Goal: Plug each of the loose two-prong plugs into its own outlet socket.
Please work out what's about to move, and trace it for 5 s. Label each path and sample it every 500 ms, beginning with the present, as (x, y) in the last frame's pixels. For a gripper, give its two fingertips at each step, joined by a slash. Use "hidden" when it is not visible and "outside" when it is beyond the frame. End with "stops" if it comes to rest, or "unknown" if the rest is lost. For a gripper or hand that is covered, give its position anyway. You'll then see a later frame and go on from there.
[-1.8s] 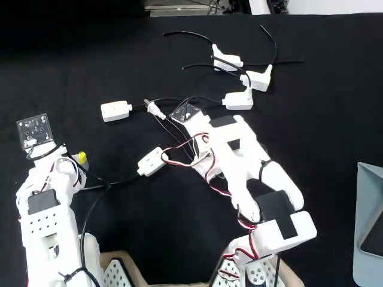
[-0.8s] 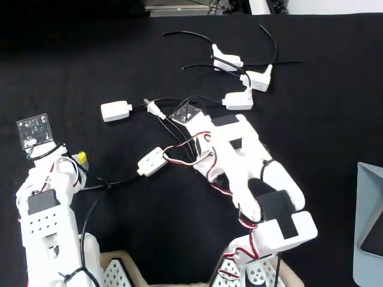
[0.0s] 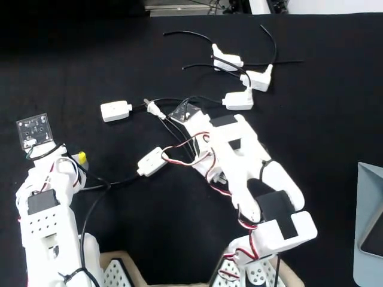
white two-prong plug with black cord: (219, 178) (218, 171) (202, 143) (159, 147) (149, 154) (151, 152) (159, 142) (162, 144) stops
left gripper: (65, 157)/(82, 152) (65, 157)/(82, 152) (69, 151)/(88, 146) (90, 127)/(115, 123) (105, 122)/(137, 120) (88, 131)/(119, 127) (59, 150)/(85, 137) stops
right gripper: (217, 181)/(223, 174) (215, 175)/(222, 168) (198, 148)/(208, 140) (154, 152)/(165, 143) (144, 159)/(155, 149) (146, 153)/(157, 145) (152, 143)/(165, 137) (155, 146)/(167, 140) stops

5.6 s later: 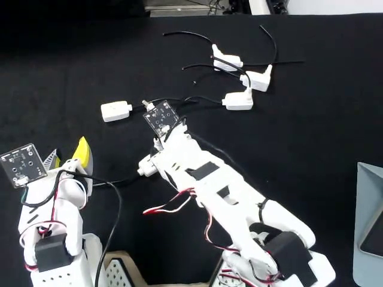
white outlet socket with black cord: (153, 163) (153, 163) (153, 163) (153, 163) (153, 163) (153, 164) (153, 164) (151, 167) (151, 167) (158, 158) (201, 120)
white two-prong plug with black cord: (159, 146) (158, 153) (159, 157) (161, 156) hidden hidden hidden hidden hidden hidden hidden
left gripper: (56, 149)/(83, 136) (86, 135)/(114, 130) (98, 130)/(127, 127) (84, 137)/(112, 130) (75, 140)/(102, 131) (69, 141)/(96, 131) (63, 142)/(90, 130) stops
right gripper: (153, 150)/(165, 142) (148, 159)/(160, 151) (148, 163)/(160, 155) (154, 161)/(165, 153) (156, 161)/(168, 152) (156, 162)/(169, 151) (156, 163)/(170, 151) (155, 166)/(166, 151) (156, 169)/(161, 153) (163, 163)/(161, 148) (207, 128)/(207, 113)

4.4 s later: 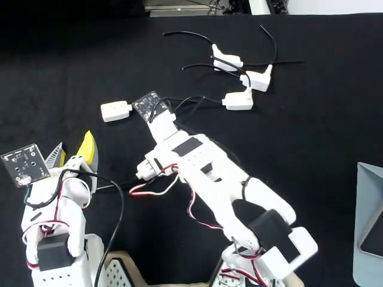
white outlet socket with black cord: (150, 167) (191, 125) (241, 100) (243, 117) stops
white two-prong plug with black cord: hidden (154, 109) (154, 109) (154, 109) (154, 109) (147, 118) (128, 138) (115, 151) hidden hidden hidden
left gripper: (62, 142)/(89, 130) (62, 142)/(89, 130) (62, 142)/(89, 130) (62, 142)/(89, 130) (62, 142)/(89, 130) (62, 142)/(89, 130) (57, 144)/(84, 131) (40, 150)/(64, 132) (32, 152)/(55, 133) stops
right gripper: (156, 171)/(153, 156) (197, 133)/(196, 117) (248, 109)/(250, 94) (245, 124)/(253, 108) (181, 129)/(197, 118) (158, 130)/(172, 120) (134, 140)/(147, 130) (122, 157)/(133, 143) (120, 165)/(129, 153) (127, 146)/(136, 138) (156, 119)/(167, 115)

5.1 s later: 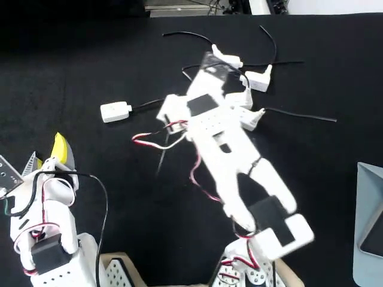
right gripper: (171, 116)/(182, 113) (209, 126)/(216, 131) (221, 128)/(228, 137) (220, 135)/(233, 145) (221, 140)/(239, 148) (221, 145)/(241, 146) (226, 154)/(236, 141) (228, 161)/(231, 143) (226, 162)/(227, 146) (225, 161)/(226, 147) (221, 164)/(224, 150)

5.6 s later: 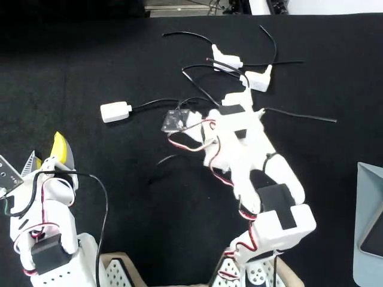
white two-prong plug with black cord: hidden (218, 166) hidden hidden hidden (225, 175) (226, 179) (225, 182) (224, 184) (202, 166) (180, 148)
left gripper: (34, 150)/(57, 132) (34, 150)/(57, 132) (34, 150)/(57, 132) (34, 150)/(57, 132) (34, 150)/(57, 132) (34, 150)/(57, 132) (34, 150)/(57, 132) (34, 150)/(57, 132) (34, 150)/(57, 132) (59, 145)/(85, 132) (84, 139)/(112, 133)
right gripper: (218, 169)/(221, 154) (218, 170)/(222, 154) (222, 174)/(226, 158) (225, 177)/(229, 161) (226, 178)/(230, 164) (227, 179)/(231, 169) (227, 182)/(231, 173) (227, 187)/(230, 178) (226, 188)/(229, 179) (202, 173)/(208, 163) (178, 157)/(187, 146)

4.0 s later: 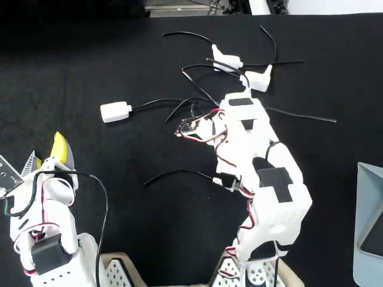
white two-prong plug with black cord: (224, 184) (202, 166) (180, 148) (166, 137) hidden hidden hidden (178, 137) (179, 136) (181, 136) (182, 135)
left gripper: (34, 150)/(57, 132) (59, 145)/(85, 132) (84, 139)/(112, 133) (106, 135)/(134, 135) (119, 134)/(147, 139) (122, 135)/(150, 143) (110, 133)/(137, 139) (98, 131)/(125, 135) (99, 122)/(122, 129) (104, 112)/(122, 123) (107, 103)/(122, 118)
right gripper: (226, 188)/(229, 179) (202, 173)/(208, 163) (178, 157)/(187, 146) (160, 154)/(170, 143) (151, 166)/(162, 155) (151, 166)/(162, 155) (161, 157)/(171, 146) (170, 147)/(181, 138) (173, 145)/(184, 135) (175, 144)/(186, 134) (177, 143)/(187, 133)

